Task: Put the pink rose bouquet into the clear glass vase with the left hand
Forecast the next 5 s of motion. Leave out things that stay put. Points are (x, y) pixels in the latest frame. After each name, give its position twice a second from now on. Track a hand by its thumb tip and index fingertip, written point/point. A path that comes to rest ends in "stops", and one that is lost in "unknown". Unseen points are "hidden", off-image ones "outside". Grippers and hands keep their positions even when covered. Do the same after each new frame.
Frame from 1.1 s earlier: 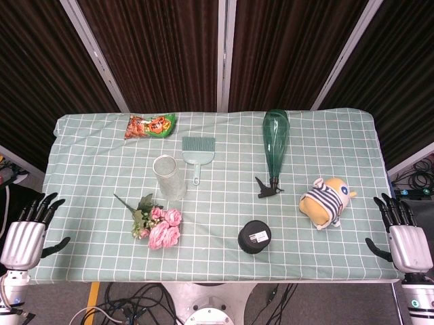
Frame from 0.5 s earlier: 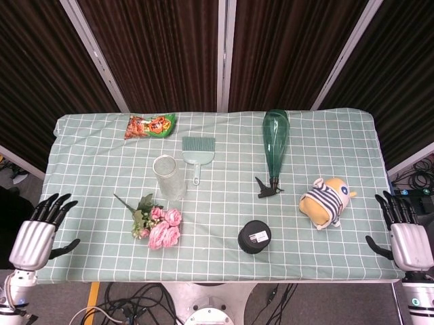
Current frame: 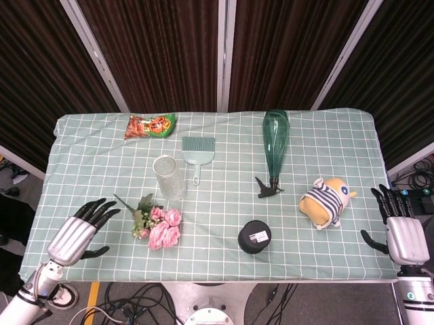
pink rose bouquet: (154, 223) (154, 223) (154, 223) (153, 223) (151, 225) (144, 227) (112, 217) (81, 185) (75, 155) (94, 138) (121, 130)
left robot hand: (108, 248)/(120, 211) (136, 253)/(154, 212) (153, 253)/(172, 213) (158, 252)/(177, 214) (160, 251)/(179, 215) (160, 243)/(172, 220) (133, 226)/(141, 206) (96, 194)/(101, 172) (82, 163)/(77, 139) (90, 129)/(87, 114) (113, 112)/(113, 102)

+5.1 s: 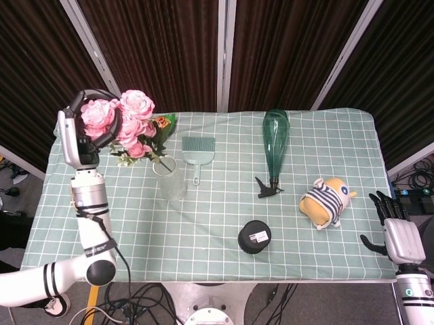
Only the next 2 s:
pink rose bouquet: (126, 129) (140, 137) (151, 147) (153, 150) (152, 150)
left robot hand: (118, 110)/(119, 100) (135, 123)/(133, 112) (143, 137)/(129, 112) (117, 162)/(93, 131) (88, 204)/(76, 170)
right robot hand: (361, 236)/(370, 194) (361, 236)/(370, 195) (362, 236)/(371, 195) (367, 235)/(378, 194) (369, 236)/(381, 195)

